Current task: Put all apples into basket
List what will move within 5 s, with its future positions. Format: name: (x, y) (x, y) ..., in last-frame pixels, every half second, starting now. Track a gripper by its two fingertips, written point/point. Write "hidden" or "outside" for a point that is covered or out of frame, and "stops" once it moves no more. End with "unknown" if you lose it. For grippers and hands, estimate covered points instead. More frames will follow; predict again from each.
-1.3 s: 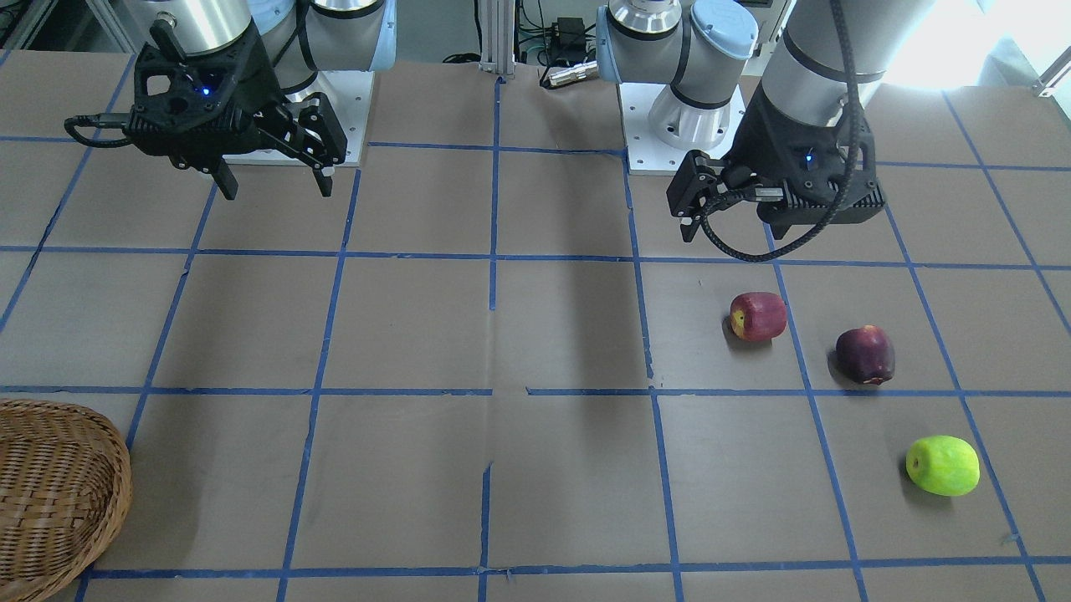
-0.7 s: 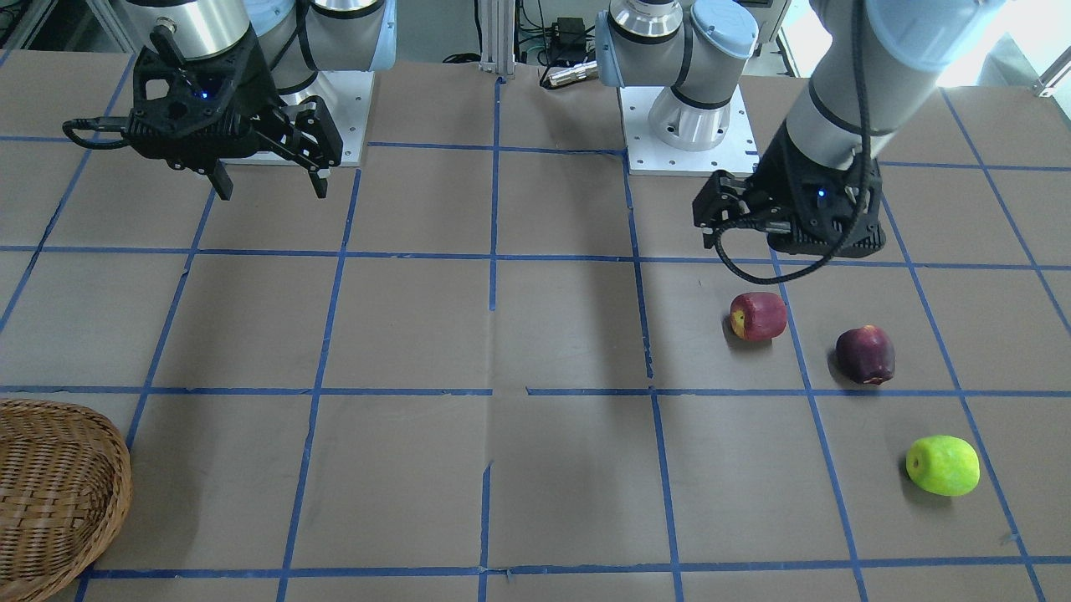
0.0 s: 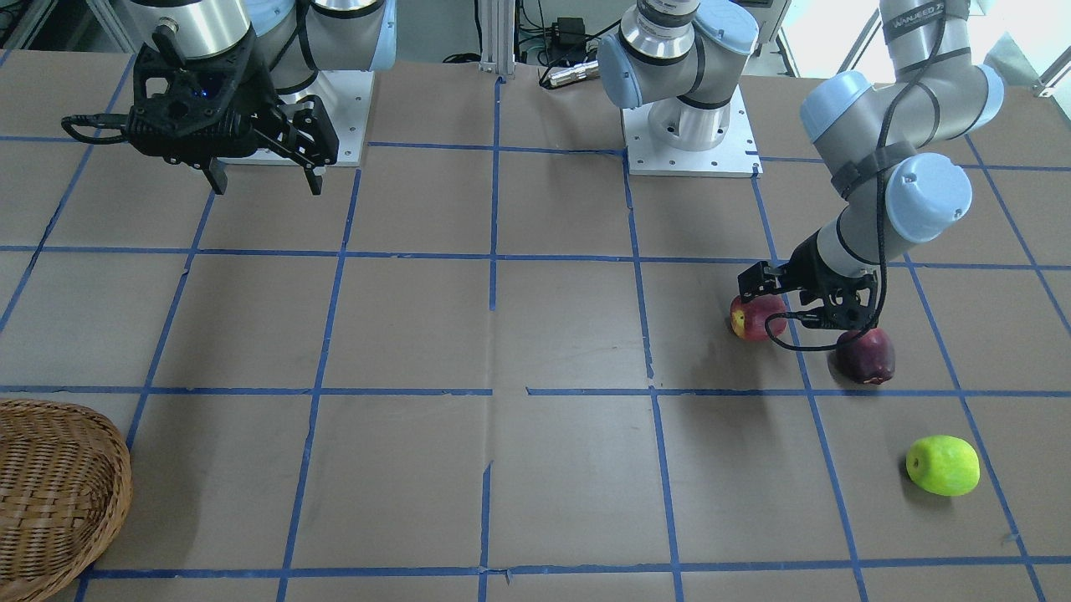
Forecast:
red apple: (758, 316) (693, 317) (629, 318) (563, 321) (487, 333) (482, 333) stops
robot's left gripper: (798, 299)/(744, 297) (785, 309)/(733, 309) (739, 315)/(701, 318) (573, 309)/(533, 312) (506, 319)/(465, 321) (531, 325)/(470, 329) (690, 342)/(622, 340) (859, 336)/(797, 335) (892, 334)/(841, 340) (883, 344)/(836, 351) (881, 353)/(835, 359)
robot's right gripper: (316, 190)/(229, 190) (322, 183)/(235, 183) (323, 181)/(237, 181) (323, 179)/(237, 180) (324, 178)/(238, 178) (327, 181)/(242, 181) (348, 238)/(274, 239) (394, 285)/(327, 288) (487, 305)/(426, 307) (505, 318)/(445, 321) (502, 327)/(444, 331)

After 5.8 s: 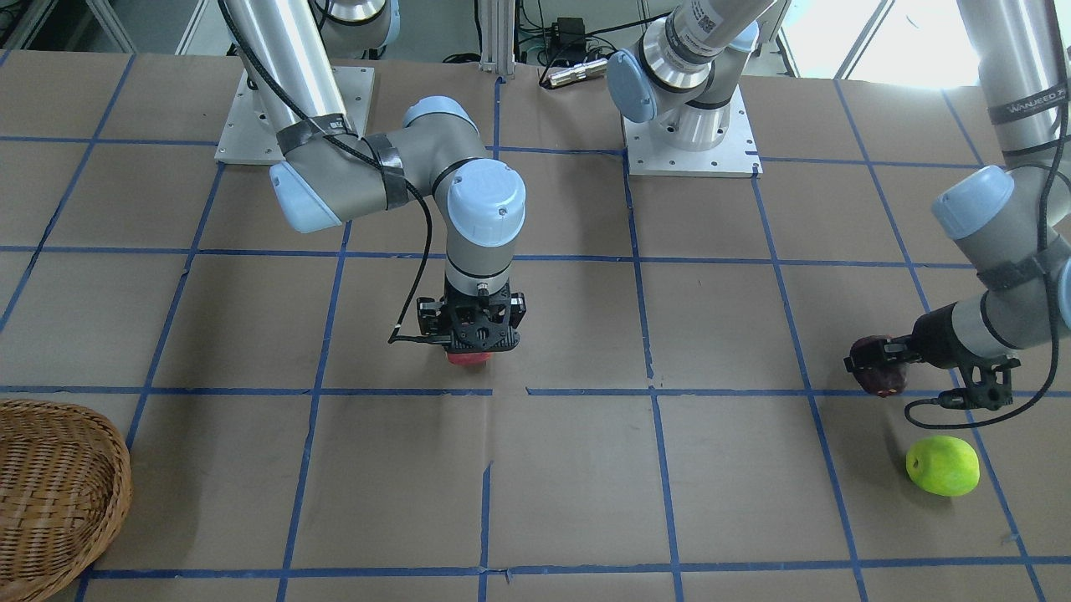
red apple: (470, 339) (337, 389) (146, 444) (42, 483) (59, 493) hidden hidden hidden hidden hidden hidden
dark purple apple: (877, 365) (852, 382) (806, 379) (745, 380) (664, 387) (578, 382) (493, 376) stops
robot's left gripper: (888, 362)/(847, 366) (858, 374)/(809, 377) (797, 372)/(745, 373) (772, 369)/(719, 370) (671, 378)/(614, 380) (543, 364)/(489, 365) (509, 368)/(453, 369) (536, 369)/(473, 372) (714, 363)/(648, 366) (907, 395)/(838, 391) (974, 423)/(909, 414)
robot's right gripper: (487, 338)/(444, 340) (360, 385)/(306, 384) (131, 437)/(64, 448) (48, 468)/outside (44, 467)/outside (41, 454)/outside (52, 420)/outside (98, 407)/(19, 436) (203, 406)/(117, 433) (361, 396)/(279, 417) (477, 392)/(404, 399)

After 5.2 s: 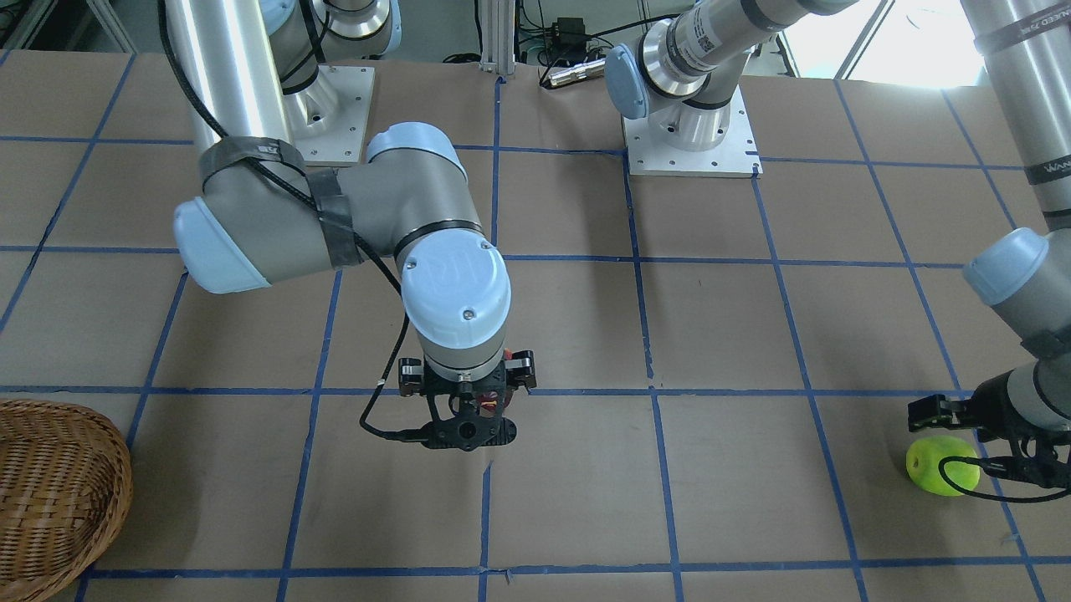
dark purple apple: (490, 376) (490, 376) (487, 379) (477, 387) (377, 412) hidden hidden hidden hidden hidden hidden
green apple: (942, 465) (943, 462) (924, 446) (851, 394) (763, 366) (667, 363) (573, 364) (489, 364) stops
robot's left gripper: (976, 433)/(913, 424) (966, 455)/(906, 445) (950, 435)/(903, 427) (863, 374)/(822, 371) (784, 351)/(741, 351) (652, 343)/(605, 351) (533, 348)/(486, 351) (510, 349)/(464, 352) (560, 375)/(496, 380) (664, 341)/(595, 338) (701, 284)/(626, 272)
robot's right gripper: (503, 388)/(433, 392) (523, 384)/(461, 385) (521, 375)/(462, 376) (517, 376)/(467, 377) (421, 393)/(364, 403) (203, 426)/(131, 453) (37, 455)/outside (16, 465)/outside (17, 454)/outside (100, 425)/(19, 459) (306, 421)/(229, 442)

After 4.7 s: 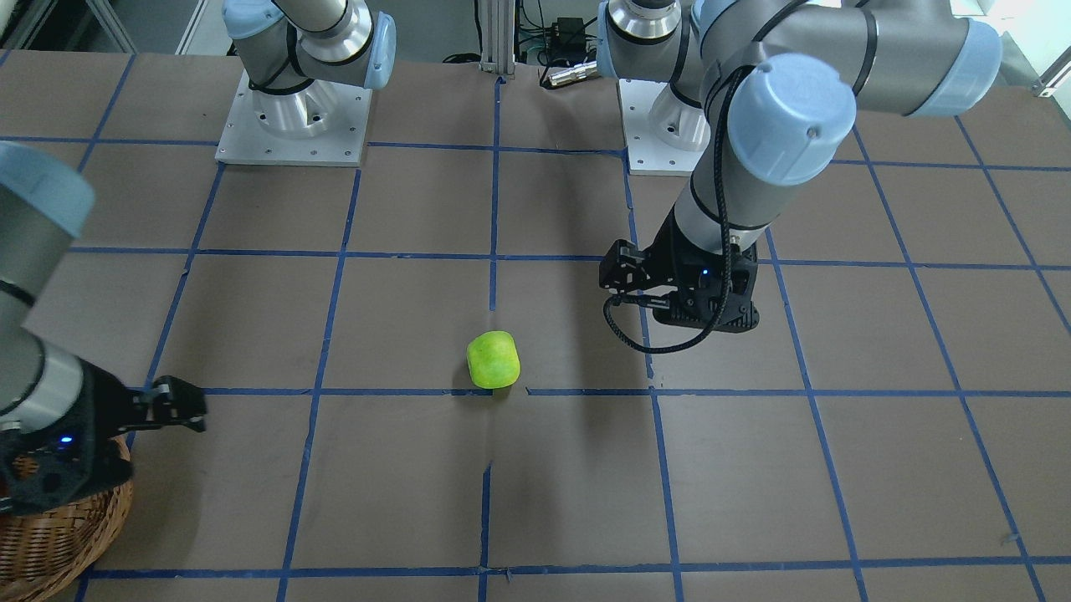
green apple: (494, 360) (494, 360) (494, 360) (494, 360) (494, 360) (453, 378) (394, 405) (231, 449) (64, 493) (8, 517) (7, 530)
robot's left gripper: (688, 310)/(617, 302) (707, 263)/(630, 249) (732, 252)/(654, 243) (734, 250)/(657, 242) (725, 247)/(649, 240) (721, 247)/(646, 239) (722, 247)/(647, 239) (721, 249)/(646, 240) (722, 250)/(646, 242) (721, 253)/(646, 244) (728, 246)/(651, 237)
robot's right gripper: (193, 424)/(113, 453) (408, 405)/(336, 417) (530, 376)/(464, 382) (530, 364)/(468, 369) (527, 362)/(469, 368) (515, 370)/(469, 374) (422, 400)/(369, 411) (232, 452)/(170, 478) (63, 492)/outside (39, 487)/outside (59, 434)/outside

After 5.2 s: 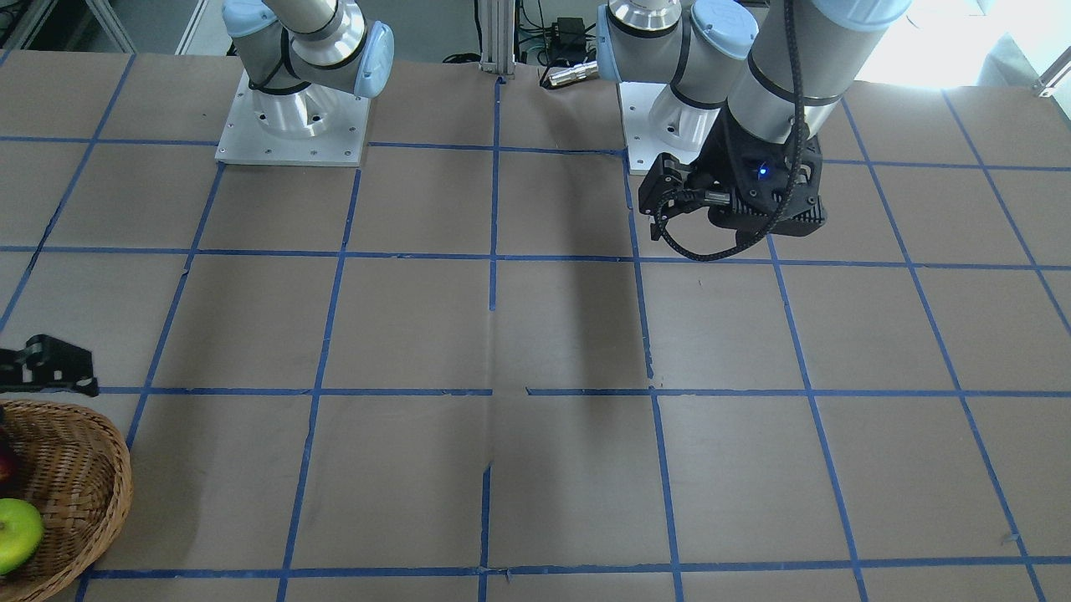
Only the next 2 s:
green apple: (7, 535) (14, 518) (21, 506) (24, 512) (27, 517)
robot's right gripper: (92, 393)/(5, 421) (252, 269)/(159, 281) (358, 200)/(265, 209) (326, 198)/(233, 202) (317, 190)/(226, 186)

